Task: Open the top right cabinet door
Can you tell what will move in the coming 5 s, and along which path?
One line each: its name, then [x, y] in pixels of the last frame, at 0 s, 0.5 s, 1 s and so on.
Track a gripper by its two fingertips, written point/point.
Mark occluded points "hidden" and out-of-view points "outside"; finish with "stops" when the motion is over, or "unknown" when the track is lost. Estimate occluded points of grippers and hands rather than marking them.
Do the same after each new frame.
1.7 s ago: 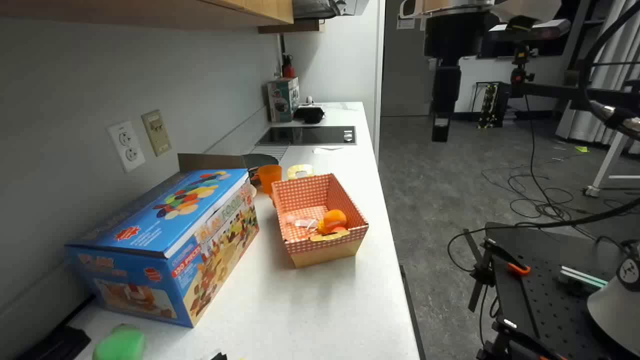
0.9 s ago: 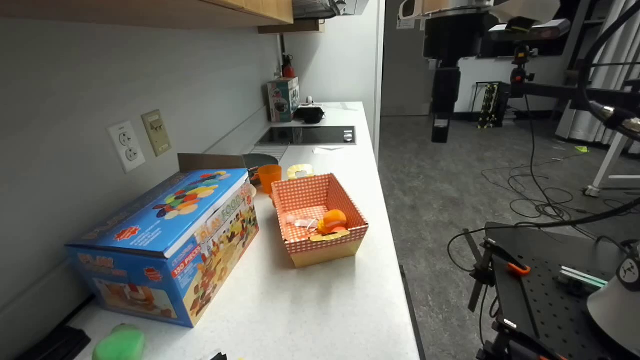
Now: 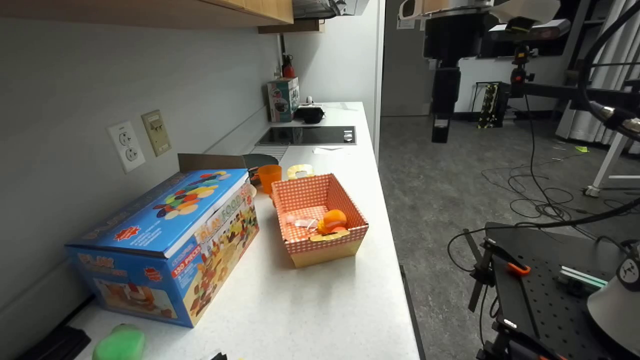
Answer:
wooden cabinet door: [272, 8] [272, 8] [272, 8] [272, 8] [272, 8] [272, 8] [272, 8] [272, 8] [272, 8] [289, 8] [308, 8]
gripper: [442, 126]/[439, 142] [441, 109]/[438, 125] [437, 4]/[432, 17] outside outside outside outside outside outside outside outside

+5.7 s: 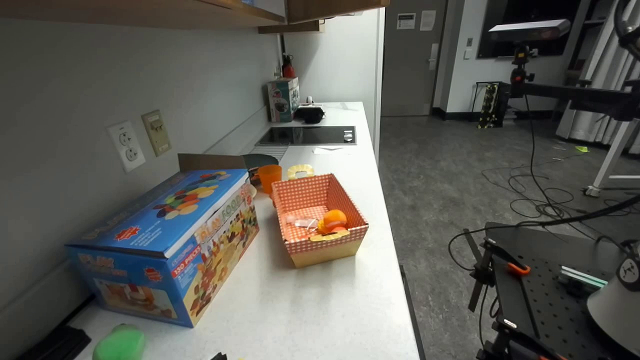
wooden cabinet door: [332, 8] [332, 8] [332, 8] [336, 8] [347, 8] [355, 8] [358, 8] [361, 9] stops

